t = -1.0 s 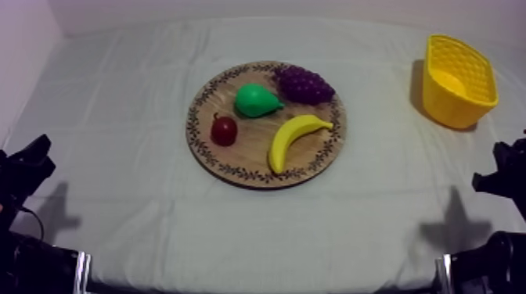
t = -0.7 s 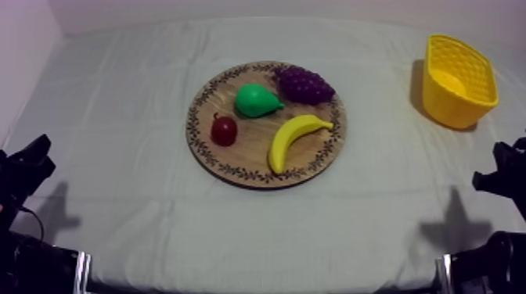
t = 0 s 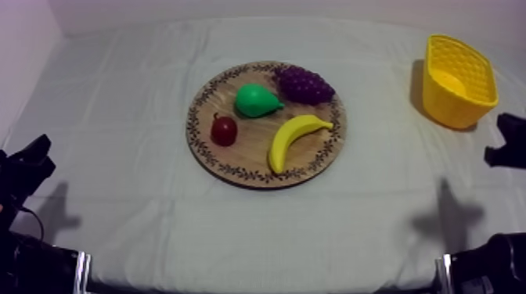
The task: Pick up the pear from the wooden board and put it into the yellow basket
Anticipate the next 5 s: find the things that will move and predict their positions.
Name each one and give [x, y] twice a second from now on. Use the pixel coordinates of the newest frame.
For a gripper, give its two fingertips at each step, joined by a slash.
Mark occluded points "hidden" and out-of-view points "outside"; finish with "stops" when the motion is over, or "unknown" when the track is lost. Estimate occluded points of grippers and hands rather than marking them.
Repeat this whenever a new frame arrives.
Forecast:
green pear: [257, 101] [257, 101] [257, 101] [257, 101] [257, 101] [257, 101] [257, 101] [257, 101] [257, 100] [274, 80] [330, 6]
right gripper: [498, 120]/[504, 114] outside outside outside [324, 36]/[323, 10] [289, 57]/[296, 24] [264, 94]/[268, 64] [252, 115]/[256, 85] [253, 115]/[255, 87] [269, 95]/[273, 68] [321, 18]/[327, 0]

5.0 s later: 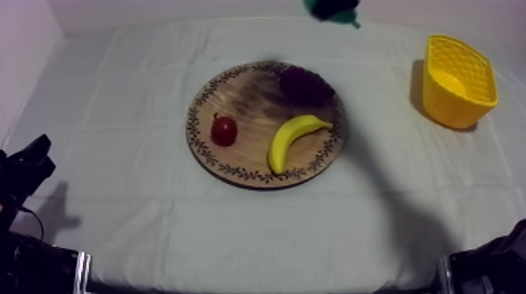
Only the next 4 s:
green pear: [330, 6] hidden [468, 1] [473, 30] [464, 54] [454, 78] [448, 91] stops
right gripper: [321, 18]/[327, 0] outside outside [462, 30]/[482, 25] [474, 23]/[491, 18] [487, 16]/[499, 11] [504, 8]/[514, 3] outside outside

